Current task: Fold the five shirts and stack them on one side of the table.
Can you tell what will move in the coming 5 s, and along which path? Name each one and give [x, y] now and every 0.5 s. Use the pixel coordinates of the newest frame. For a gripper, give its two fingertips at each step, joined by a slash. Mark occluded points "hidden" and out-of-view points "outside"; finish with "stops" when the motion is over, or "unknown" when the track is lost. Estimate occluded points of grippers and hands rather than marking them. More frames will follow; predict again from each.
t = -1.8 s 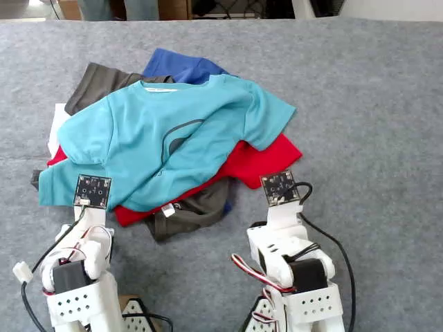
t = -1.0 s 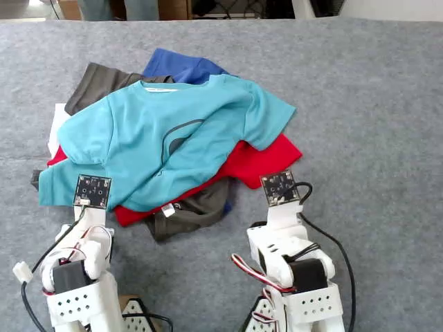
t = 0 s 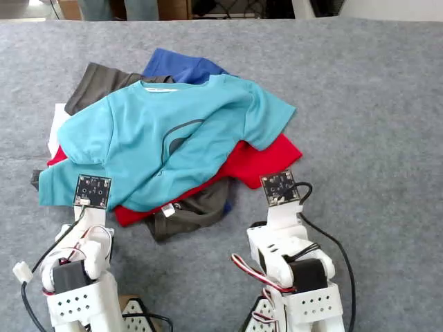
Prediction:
teal shirt: [163, 139] [163, 139] [163, 139] [163, 139] [163, 139] [163, 139] [163, 139] [166, 140] [178, 141] [209, 158] [232, 180]
left gripper: [107, 231]/[101, 230] [107, 231]/[101, 230] [107, 231]/[101, 230] [91, 211]/[80, 211] [99, 191]/[84, 192] [106, 170]/[88, 172] [114, 150]/[91, 153] [126, 143]/[115, 143] [168, 133]/[163, 131] [236, 155]/[231, 152] [266, 153]/[248, 147]

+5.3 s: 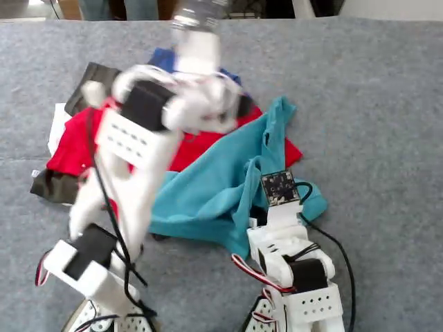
teal shirt: [231, 190] [231, 190] [231, 190] [231, 190] [231, 190] [231, 190] [231, 189] [253, 184] [293, 178] [305, 178] [305, 179]
red shirt: [168, 147] [168, 147] [168, 147] [168, 147] [168, 147] [168, 147] [168, 147] [168, 147] [168, 147] [168, 147] [151, 137]
dark gray shirt: [138, 154] [138, 154] [138, 154] [138, 154] [138, 154] [138, 154] [138, 154] [138, 154] [138, 154] [138, 154] [123, 150]
royal blue shirt: [186, 119] [186, 119] [186, 119] [186, 119] [186, 119] [186, 119] [186, 119] [186, 119] [186, 119] [186, 119] [176, 114]
left gripper: [247, 109]/[210, 100] [111, 127]/[75, 137] [113, 143]/[78, 154] [113, 149]/[80, 160] [117, 149]/[83, 159] [123, 153]/[88, 162] [127, 160]/[92, 169] [131, 158]/[94, 164] [157, 151]/[119, 154] [192, 152]/[156, 156] [167, 145]/[145, 147]
right gripper: [253, 208]/[266, 223] [251, 205]/[274, 218] [312, 144]/[327, 197] [228, 149]/[237, 178] [275, 146]/[279, 177] [283, 150]/[286, 183] [258, 167]/[261, 189] [308, 168]/[309, 174] [369, 162]/[370, 167] [354, 176]/[355, 181] [331, 185]/[332, 190]

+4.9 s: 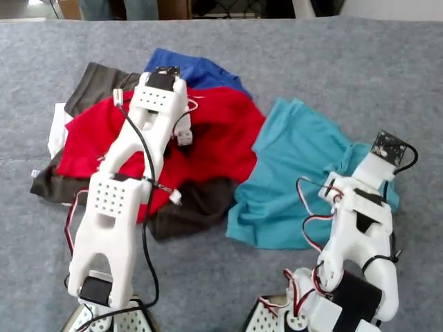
teal shirt: [305, 179] [305, 179] [305, 179] [305, 179] [305, 179] [305, 179] [305, 179] [305, 179] [304, 179] [284, 179] [228, 136]
red shirt: [165, 144] [93, 111] [82, 110] [71, 109] [64, 106] [47, 108] [16, 103] [8, 107] [6, 115] stops
dark gray shirt: [138, 154] [64, 136] [59, 133] [55, 130] [53, 127] [34, 128] [25, 106] [24, 102] stops
royal blue shirt: [186, 119] [137, 95] [137, 95] [137, 95] [137, 95] [124, 101] [65, 138] [52, 144] [51, 144] [51, 147] [51, 148]
white shirt: [121, 144] [84, 129] [89, 129] [94, 129] [97, 129] [76, 136] hidden [29, 147] [25, 145] stops
left gripper: [188, 154]/[165, 154] [80, 111]/[61, 118] [102, 97]/[80, 107] [124, 83]/[100, 96] [139, 101]/[114, 113] [100, 127]/[78, 138] outside [43, 123]/[25, 138] outside outside outside
right gripper: [331, 185]/[332, 190] [331, 185]/[332, 190] [331, 185]/[332, 190] [331, 185]/[332, 190] [331, 185]/[332, 190] [331, 185]/[332, 190] [331, 185]/[332, 190] [331, 185]/[332, 190] [325, 183]/[327, 187] [279, 154]/[282, 159] [214, 81]/[218, 84]

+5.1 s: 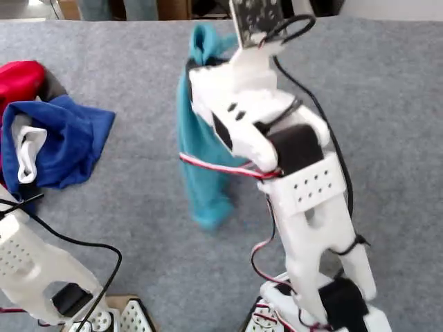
teal shirt: [215, 126] [233, 149] [244, 162] [256, 176] [264, 186] [264, 186] [264, 186] [264, 186] [264, 186] [262, 187] [223, 201]
left gripper: outside [36, 104]/[10, 130] [87, 143]/[56, 158] [139, 182]/[101, 187] [181, 212]/[143, 210] [189, 210]/[173, 211] [191, 207]/[180, 209] [194, 205]/[186, 206] [189, 203]/[184, 204] [175, 203]/[170, 203] [91, 184]/[87, 187]
right gripper: [200, 65]/[205, 67] [284, 123]/[287, 128] [296, 160]/[298, 164] [307, 196]/[310, 201] [313, 225]/[317, 229] [302, 223]/[306, 228] [302, 224]/[305, 228] [301, 224]/[304, 228] [301, 224]/[305, 228] [303, 222]/[307, 226] [306, 198]/[311, 207]

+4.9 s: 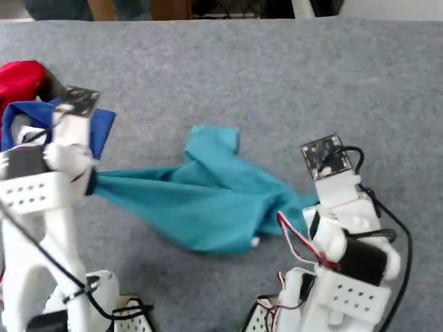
teal shirt: [226, 198] [211, 212] [211, 213] [214, 212] [229, 208] [236, 213] stops
left gripper: [96, 182]/[92, 185] [71, 192]/[68, 194] [78, 199]/[75, 202] [82, 195]/[79, 197] [109, 189]/[106, 192] [118, 200]/[115, 203] [119, 204]/[115, 207] [119, 206]/[116, 209] [120, 209]/[116, 211] stops
right gripper: [316, 212]/[320, 216] [267, 142]/[275, 167] [204, 159]/[213, 179] [228, 180]/[231, 185] [294, 193]/[297, 198] [323, 216]/[326, 222] [333, 172]/[331, 191] [303, 153]/[303, 170] [263, 144]/[268, 156] [239, 139]/[246, 147] [237, 140]/[246, 149]

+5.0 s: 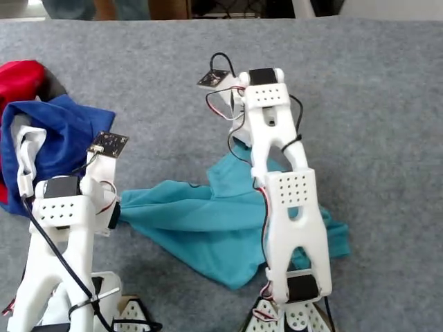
left gripper: [120, 210]/[117, 213] [120, 210]/[117, 213] [119, 201]/[115, 204] [118, 199]/[115, 202] [118, 199]/[115, 202] [118, 200]/[115, 203] [118, 201]/[115, 203] [118, 201]/[115, 203] [118, 201]/[115, 203] [117, 198]/[114, 201] [116, 194]/[112, 197]
right gripper: [237, 140]/[246, 149] [238, 139]/[248, 148] [238, 143]/[244, 149] [238, 142]/[245, 149] [238, 140]/[247, 149] [238, 144]/[246, 151] [239, 147]/[245, 154] [230, 150]/[236, 156] [232, 148]/[238, 155] [237, 148]/[243, 154] [237, 150]/[242, 156]

